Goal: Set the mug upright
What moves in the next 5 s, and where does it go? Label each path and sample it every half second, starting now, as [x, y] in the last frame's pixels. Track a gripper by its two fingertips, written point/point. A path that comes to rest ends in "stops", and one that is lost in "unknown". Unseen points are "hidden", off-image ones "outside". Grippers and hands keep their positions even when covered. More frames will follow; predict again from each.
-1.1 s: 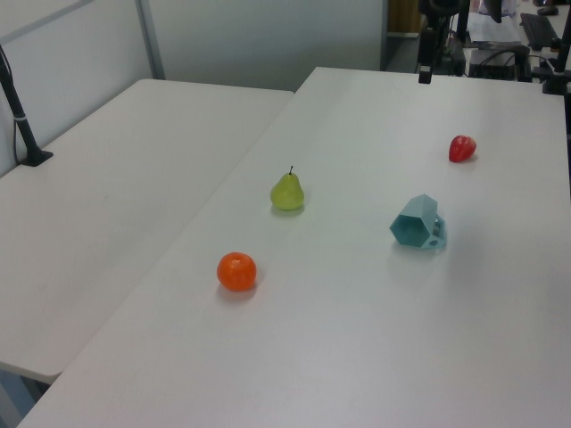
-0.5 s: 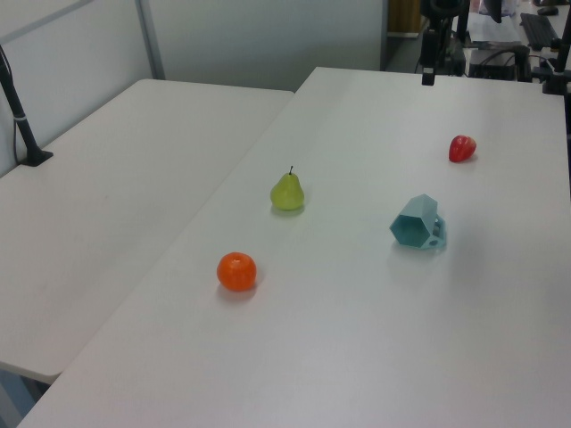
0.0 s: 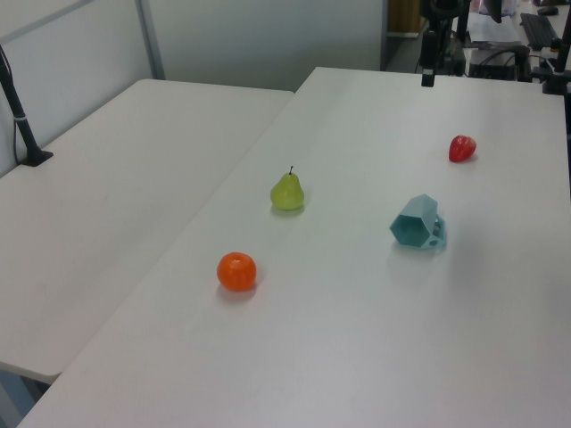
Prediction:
teal hexagonal mug: [418, 223] [418, 223] [418, 223] [418, 223] [418, 223] [418, 223] [417, 223] [416, 221] [413, 214] [410, 189] [404, 184]
gripper: [443, 71]/[433, 87] [436, 90]/[428, 109] [438, 119]/[429, 149] [436, 143]/[427, 185] [437, 169]/[434, 214] [431, 187]/[428, 231] [425, 186]/[421, 225] [423, 201]/[423, 210] [421, 198]/[421, 201] [416, 166]/[416, 168] [415, 168]/[415, 170]

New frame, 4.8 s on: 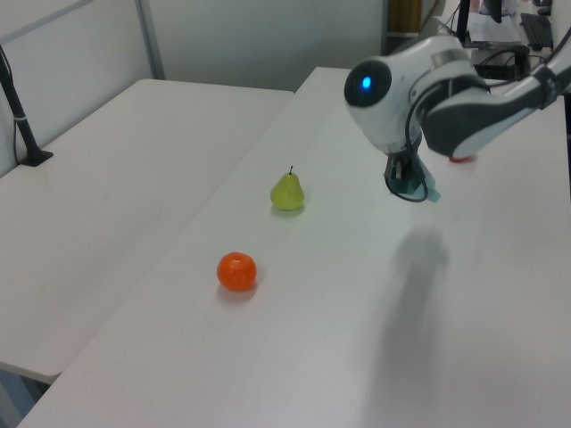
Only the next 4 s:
teal hexagonal mug: [410, 179] [395, 190] [386, 179] [377, 204] [378, 209] stops
gripper: [419, 161]/[419, 163] [403, 171]/[403, 172] [392, 159]/[392, 160] [380, 185]/[380, 186] [378, 191]/[378, 192] [374, 192]/[377, 198] [380, 157]/[388, 174] [421, 91]/[415, 111] [450, 61]/[441, 79]

